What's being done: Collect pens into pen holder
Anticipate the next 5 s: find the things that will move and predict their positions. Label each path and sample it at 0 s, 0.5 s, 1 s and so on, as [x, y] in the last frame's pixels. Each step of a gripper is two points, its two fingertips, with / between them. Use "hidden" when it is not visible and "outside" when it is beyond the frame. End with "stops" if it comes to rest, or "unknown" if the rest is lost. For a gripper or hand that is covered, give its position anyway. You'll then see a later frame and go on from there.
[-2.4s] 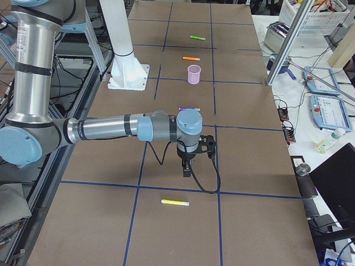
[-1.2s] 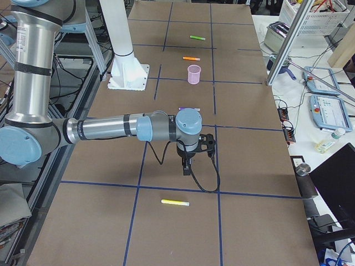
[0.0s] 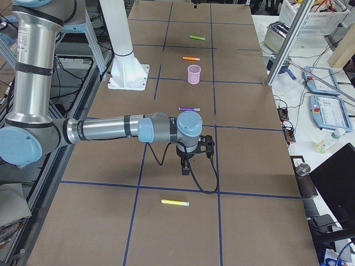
green pen: [197, 38] [197, 38] [197, 38] [197, 38] [198, 38] [198, 38] [200, 37] [201, 39] [198, 47] [197, 56] [196, 65]
robot's left gripper: [198, 6]/[194, 10] [198, 22]/[194, 26] [199, 32]/[195, 36] [199, 36]/[196, 40] [200, 37]/[197, 41] [199, 39]/[198, 41] [201, 39]/[200, 40] [203, 41]/[202, 42] [200, 48]/[199, 49] [197, 55]/[196, 56] [199, 61]/[198, 62]
robot's right gripper: [184, 153]/[185, 171] [183, 153]/[184, 171] [184, 151]/[185, 169] [184, 150]/[186, 168] [184, 150]/[186, 168] [184, 150]/[186, 168] [184, 148]/[186, 166] [186, 145]/[189, 162] [187, 145]/[191, 162] [188, 144]/[192, 161] [188, 143]/[193, 160]

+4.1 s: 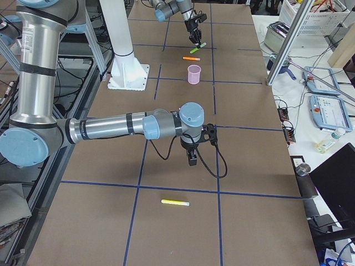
green pen: [198, 48] [197, 57] [196, 66] [195, 73] stops
yellow pen: [175, 203] [175, 203] [175, 203] [175, 203] [175, 203] [175, 203] [175, 203] [175, 203] [175, 203] [177, 200] [184, 182]
robot's left gripper: [200, 49]/[198, 50] [197, 56]/[196, 57] [199, 61]/[198, 62] [200, 60]/[197, 64] [200, 55]/[195, 61] [203, 50]/[199, 54] [204, 45]/[200, 49] stops
robot's right gripper: [187, 145]/[191, 162] [188, 143]/[192, 161] [188, 143]/[193, 160] [188, 143]/[193, 161] [185, 158]/[188, 176] [180, 181]/[181, 200] [185, 189]/[184, 207] [183, 190]/[182, 209] [178, 195]/[177, 213] [178, 198]/[177, 209] [177, 199]/[177, 206]

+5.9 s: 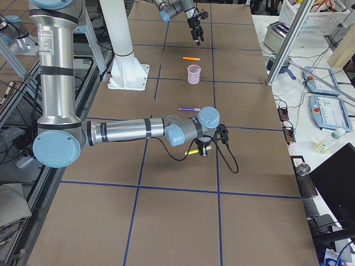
yellow pen: [198, 150] [200, 111] [202, 81] [201, 73] [201, 65] [199, 64] [196, 67] [194, 71] hidden hidden hidden
robot's left gripper: [202, 43]/[198, 47] [202, 43]/[198, 47] [203, 44]/[199, 47] [203, 44]/[200, 48] [204, 44]/[200, 48] [204, 44]/[201, 48] [204, 44]/[200, 48] [199, 47]/[195, 52] [195, 48]/[192, 54] [193, 52]/[191, 58] [195, 54]/[193, 59]
robot's right gripper: [200, 148]/[200, 151] [205, 102]/[205, 105] [201, 78]/[201, 80] [198, 67]/[198, 69] [201, 58]/[201, 60] [199, 63]/[199, 65] [196, 60]/[196, 68] [195, 60]/[195, 72] [197, 73]/[196, 85] [198, 80]/[197, 92] [198, 81]/[197, 93]

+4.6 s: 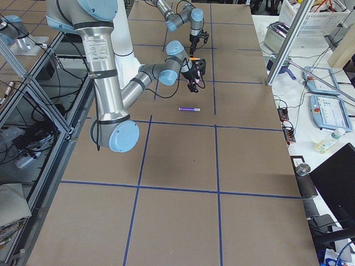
orange pen: [191, 59] [191, 59] [191, 59] [191, 59] [191, 59] [192, 58] [192, 57] [194, 56] [198, 57] [199, 59] [198, 63]
robot's left gripper: [193, 52]/[191, 59] [195, 54]/[193, 59] [195, 55]/[194, 61] [196, 58]/[195, 62] [195, 59]/[195, 62] [195, 59]/[194, 61] [195, 59]/[194, 60] [199, 54]/[199, 55] [204, 55]/[203, 56] [202, 58]/[202, 59] [201, 63]/[200, 64]

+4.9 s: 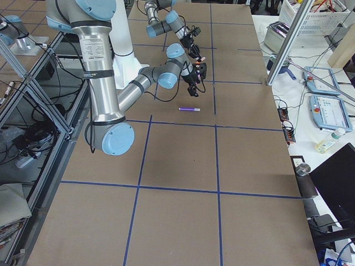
orange pen: [198, 63] [196, 66] [193, 69] [192, 70] [192, 70] hidden hidden [192, 70] stops
robot's left gripper: [201, 62]/[200, 63] [201, 63]/[200, 65] [202, 58]/[198, 63] [206, 51]/[202, 55] [206, 44]/[202, 49] [204, 37]/[200, 41] [203, 31]/[199, 36] [202, 28]/[198, 33] stops
robot's right gripper: [199, 84]/[197, 96] [198, 85]/[197, 97] [198, 86]/[196, 98] [197, 95]/[196, 107] [194, 108]/[193, 121] [193, 104]/[191, 115] [189, 98]/[188, 109] [191, 100]/[191, 110] [192, 103]/[192, 111] [192, 105]/[191, 112] [191, 107]/[191, 112]

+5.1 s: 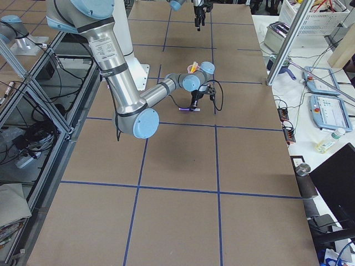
purple pen: [189, 109] [192, 95] [195, 80] [197, 66] [198, 63] [198, 62] [198, 65] [196, 69] [194, 72] hidden hidden
robot's right gripper: [191, 107]/[191, 111] [192, 102]/[192, 104] [197, 81]/[196, 83] [199, 65]/[199, 67] [199, 61]/[199, 63] [202, 61]/[201, 63] [200, 63]/[200, 65] [196, 66]/[196, 68] [194, 63]/[193, 69] [192, 64]/[190, 76] [198, 86]/[196, 97]

